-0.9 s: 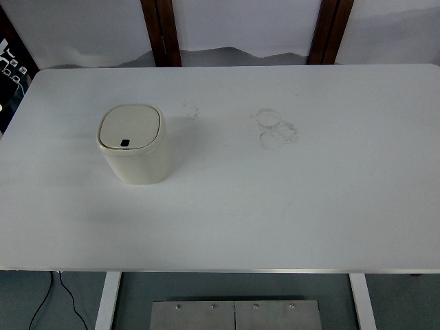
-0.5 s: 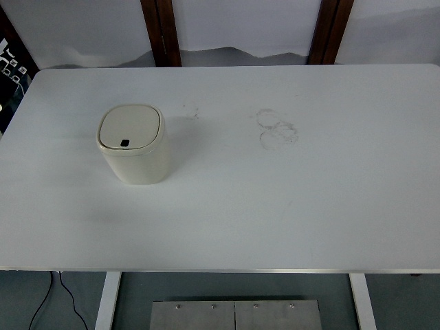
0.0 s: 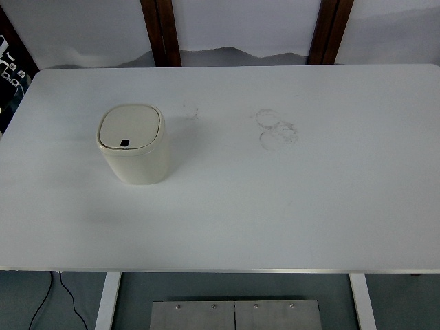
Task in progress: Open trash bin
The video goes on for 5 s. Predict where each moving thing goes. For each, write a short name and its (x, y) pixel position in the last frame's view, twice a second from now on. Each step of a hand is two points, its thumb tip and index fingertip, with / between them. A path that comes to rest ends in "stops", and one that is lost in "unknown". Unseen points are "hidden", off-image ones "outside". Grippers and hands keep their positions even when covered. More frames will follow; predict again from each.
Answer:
black and white robot hand: (10, 34)/(1, 30) (10, 34)/(1, 29) (51, 32)/(33, 23) (92, 16)/(84, 0) (113, 73)/(122, 28) (106, 129)/(131, 82) (112, 150)/(142, 105) (111, 160)/(139, 118) (110, 162)/(136, 122) (114, 162)/(138, 122) (120, 164)/(146, 125)

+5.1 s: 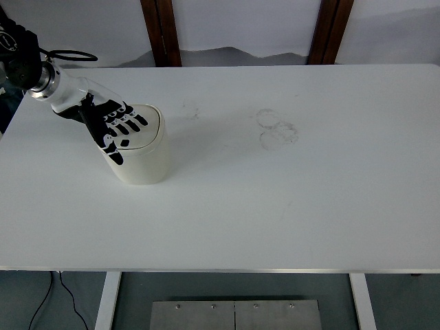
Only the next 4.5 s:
small cream trash bin: (133, 144) (133, 144) (133, 144) (133, 140) (132, 131) stops
black and white robot hand: (122, 164)/(147, 125) (123, 163)/(148, 124) (122, 163)/(147, 124) (134, 136)/(159, 93) (144, 99)/(170, 51) outside outside outside outside (15, 20)/(5, 9)

